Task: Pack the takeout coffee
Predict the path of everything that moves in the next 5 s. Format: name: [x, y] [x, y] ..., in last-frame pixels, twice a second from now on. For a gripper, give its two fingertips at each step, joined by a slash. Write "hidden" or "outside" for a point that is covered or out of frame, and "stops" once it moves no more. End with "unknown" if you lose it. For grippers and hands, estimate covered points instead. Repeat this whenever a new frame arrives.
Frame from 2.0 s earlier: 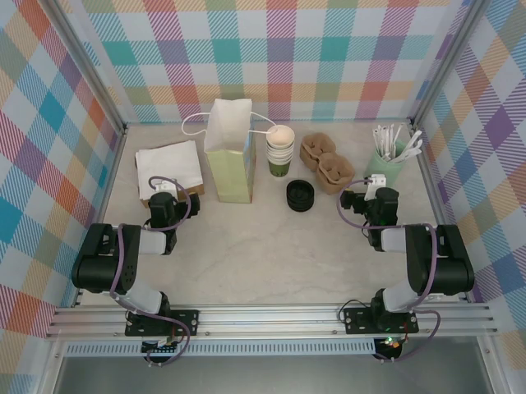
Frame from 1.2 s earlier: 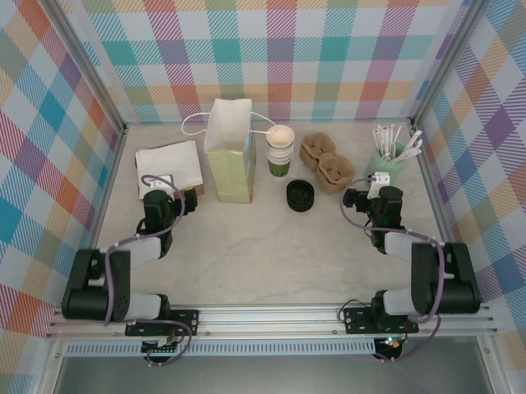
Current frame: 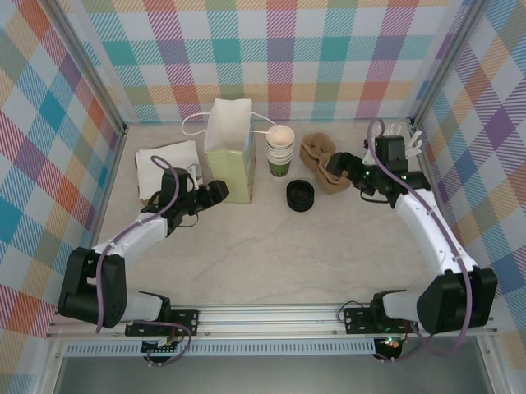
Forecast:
green paper cup: [280, 141] [280, 141] [280, 141] [280, 141] [280, 141] [279, 140] [279, 134] [285, 125] [290, 121] [288, 169] [274, 198]
stack of green paper cups: [279, 154] [279, 154] [279, 154] [279, 154] [279, 154] [274, 154] [272, 154] [270, 153] [263, 153] stops
robot's left gripper: [213, 196]/[228, 189] [204, 183]/[220, 175] [195, 185]/[212, 175] [197, 192]/[214, 182] [197, 194]/[214, 184] [196, 194]/[213, 184] [196, 194]/[213, 184] [198, 191]/[214, 181] [202, 186]/[217, 178] [211, 195]/[226, 187] [209, 201]/[224, 191]
robot's right gripper: [329, 166]/[352, 178] [306, 137]/[323, 147] [291, 131]/[302, 138] [289, 133]/[296, 137] [290, 134]/[295, 137] [292, 137]/[293, 138] [292, 131]/[294, 131] [300, 120]/[301, 121] [307, 109]/[308, 109] [301, 172]/[303, 172] [277, 212]/[279, 212]

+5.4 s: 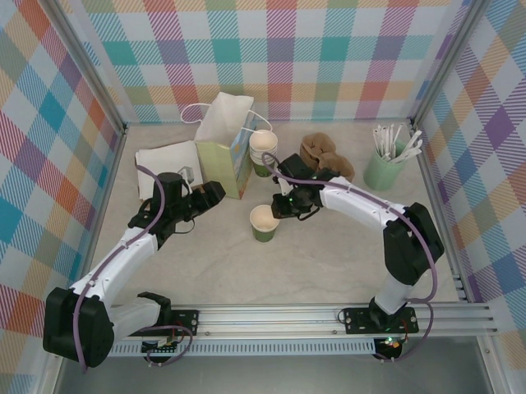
black cup lid: hidden hidden hidden [300, 192] [299, 192] [299, 192] [298, 191] [293, 181] [287, 171] [283, 163] [283, 163]
robot's left gripper: [208, 200]/[223, 190] [209, 200]/[224, 189] [209, 196]/[226, 185] [209, 196]/[226, 185] [209, 196]/[226, 185] [209, 196]/[226, 185] [210, 196]/[226, 185] [218, 184]/[230, 169] [241, 180]/[246, 158] [269, 178]/[272, 155] [276, 176]/[277, 153]
robot's right gripper: [275, 214]/[279, 214] [275, 204]/[288, 201] [286, 188]/[304, 186] [281, 187]/[296, 186] [282, 191]/[293, 190] [285, 193]/[290, 193] [286, 190]/[288, 190] [286, 181]/[287, 181] [280, 175]/[281, 175] [274, 167]/[275, 167] [274, 166]/[274, 166]

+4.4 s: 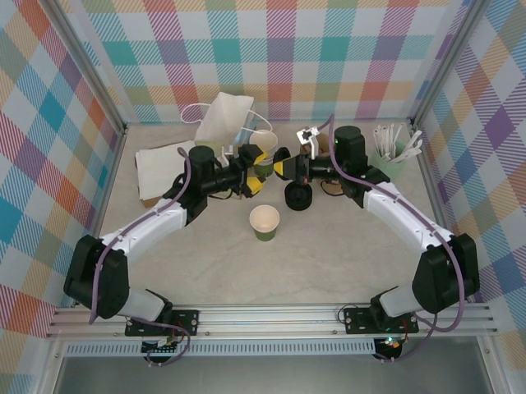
robot's left gripper: [265, 179]/[268, 155] [276, 177]/[277, 154] [278, 176]/[277, 152] [278, 175]/[276, 150] [277, 173]/[275, 150] [278, 176]/[277, 154] stops
robot's right gripper: [275, 167]/[276, 167] [274, 167]/[274, 166] [274, 165]/[274, 164] [271, 163]/[272, 162] [269, 163]/[270, 163] [267, 169]/[271, 167] [270, 173]/[277, 170] [274, 175]/[293, 167] [269, 171]/[288, 164] [265, 169]/[281, 162] [270, 169]/[276, 167]

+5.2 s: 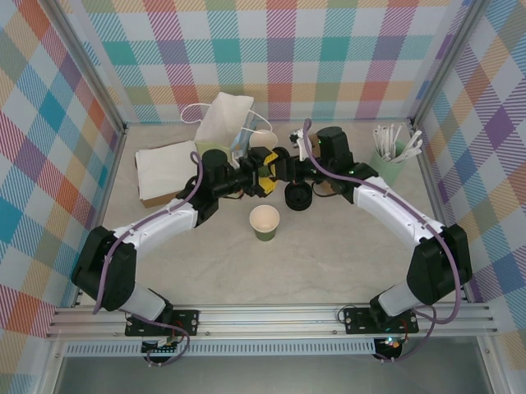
black cup lid: [279, 163] [293, 167] [293, 171] [290, 175] [285, 179] [280, 182] stops
robot's left gripper: [277, 178]/[278, 157] [255, 176]/[263, 154] [237, 172]/[259, 187] [255, 174]/[268, 206] [268, 177]/[277, 208] [270, 174]/[279, 200] [270, 175]/[279, 199] stops
robot's right gripper: [271, 169]/[275, 168] [285, 173]/[288, 172] [287, 176]/[289, 175] [280, 184]/[282, 184] [277, 189]/[279, 189] [273, 190]/[275, 190] stops

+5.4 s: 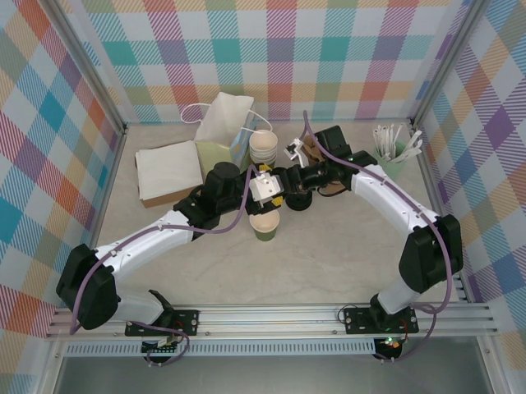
black cup lid: [278, 182] [275, 185] [271, 193] [264, 209] [260, 219] [262, 217] stops
robot's left gripper: [272, 173]/[281, 196] [272, 175]/[281, 198] [266, 185]/[275, 208] [257, 199]/[264, 222] [255, 206]/[260, 229] [258, 201]/[262, 224] [261, 198]/[262, 222] [262, 199]/[262, 222] [263, 201]/[263, 224] [264, 203]/[264, 227] [264, 199]/[264, 230]
robot's right gripper: [271, 189]/[274, 189] [267, 193]/[272, 193] [267, 193]/[277, 193] [289, 186]/[304, 187] [304, 188]/[321, 191] [305, 190]/[322, 193] [319, 189]/[338, 193] [322, 195]/[341, 199] stops

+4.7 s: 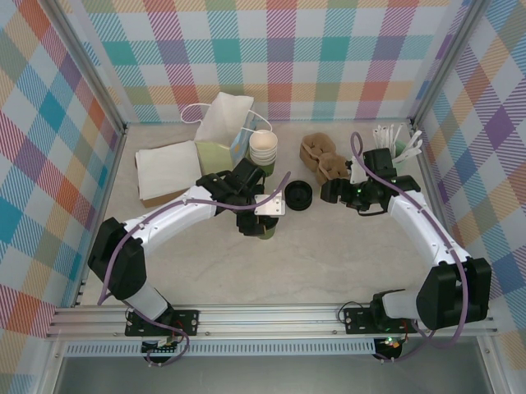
robot's left gripper: [264, 202]/[263, 229] [264, 191]/[267, 223] [236, 187]/[258, 210] [227, 208]/[251, 209] [235, 219]/[255, 216] [236, 221]/[255, 218] [237, 219]/[256, 217] [238, 219]/[256, 217] [237, 219]/[256, 216] [228, 208]/[249, 203] [214, 201]/[239, 195]
robot's right gripper: [322, 195]/[341, 200] [320, 196]/[338, 201] [301, 200]/[319, 203] [274, 204]/[291, 205] [269, 207]/[285, 208] [270, 210]/[283, 212] [271, 211]/[283, 213] [273, 214]/[283, 215] [272, 212]/[283, 213] [272, 208]/[287, 209] [266, 217]/[292, 209]

